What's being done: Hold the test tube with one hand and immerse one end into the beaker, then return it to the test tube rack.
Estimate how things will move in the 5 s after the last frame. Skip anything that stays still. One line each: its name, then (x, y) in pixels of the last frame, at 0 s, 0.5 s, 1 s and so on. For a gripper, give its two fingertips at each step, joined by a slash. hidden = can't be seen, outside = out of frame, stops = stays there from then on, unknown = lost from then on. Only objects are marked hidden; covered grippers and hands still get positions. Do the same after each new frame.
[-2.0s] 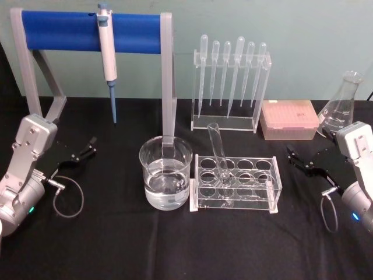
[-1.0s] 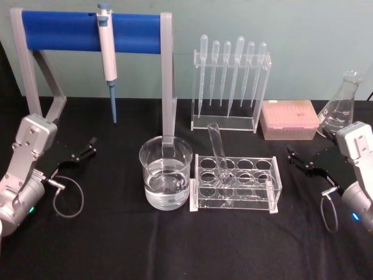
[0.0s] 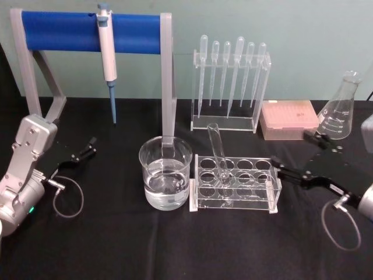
glass test tube: (221, 164) (221, 164) (221, 164) (221, 164) (226, 148) (230, 136) (234, 127) stops
robot's right gripper: (277, 162)/(308, 137) (220, 167)/(245, 139) (201, 166)/(220, 141) (206, 155)/(216, 144) (213, 142)/(219, 135) (225, 112)/(232, 106) stops

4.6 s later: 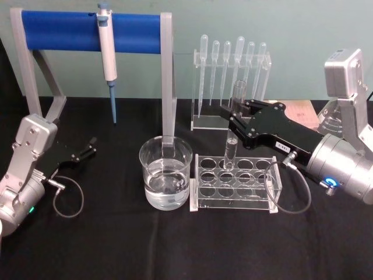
glass test tube: (234, 125) (234, 125) (234, 125) (234, 125) (234, 125) (234, 125) (207, 126) (180, 127) (168, 142) (167, 153) (167, 154)
robot's right gripper: (224, 113)/(231, 107) (224, 113)/(231, 107) (224, 113)/(231, 107) (224, 113)/(231, 107) (224, 113)/(231, 107) (224, 113)/(231, 107) (196, 92)/(203, 85) (161, 102)/(168, 95) (156, 135)/(163, 129) (156, 143)/(162, 136) (156, 143)/(162, 136)

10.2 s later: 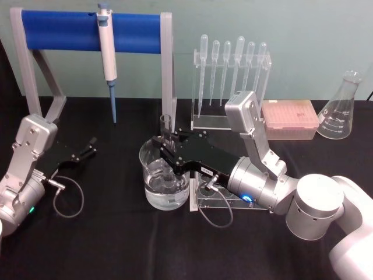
glass test tube: (167, 154) (167, 154) (167, 154) (167, 154) (167, 154) (167, 154) (167, 154) (167, 154) (167, 154) (167, 153) (175, 137)
robot's right gripper: (156, 143)/(162, 136) (156, 143)/(162, 136) (156, 143)/(162, 136) (156, 143)/(162, 136) (156, 143)/(162, 136) (156, 143)/(162, 136) (156, 143)/(162, 136) (156, 143)/(162, 136) (156, 143)/(162, 136) (156, 143)/(162, 136) (154, 126)/(160, 120)

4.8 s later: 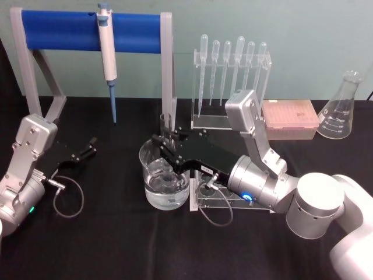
glass test tube: (167, 152) (186, 113) (206, 89) (224, 123) (225, 135) (225, 147) (223, 159) (222, 163) stops
robot's right gripper: (156, 141)/(162, 135) (158, 82)/(165, 75) (198, 76)/(205, 69) (213, 112)/(220, 106) (215, 121)/(221, 115) (214, 135)/(221, 129) (211, 148)/(218, 142) (208, 154)/(221, 141) (247, 172)/(275, 149) (304, 147)/(341, 133) (296, 154)/(332, 141)

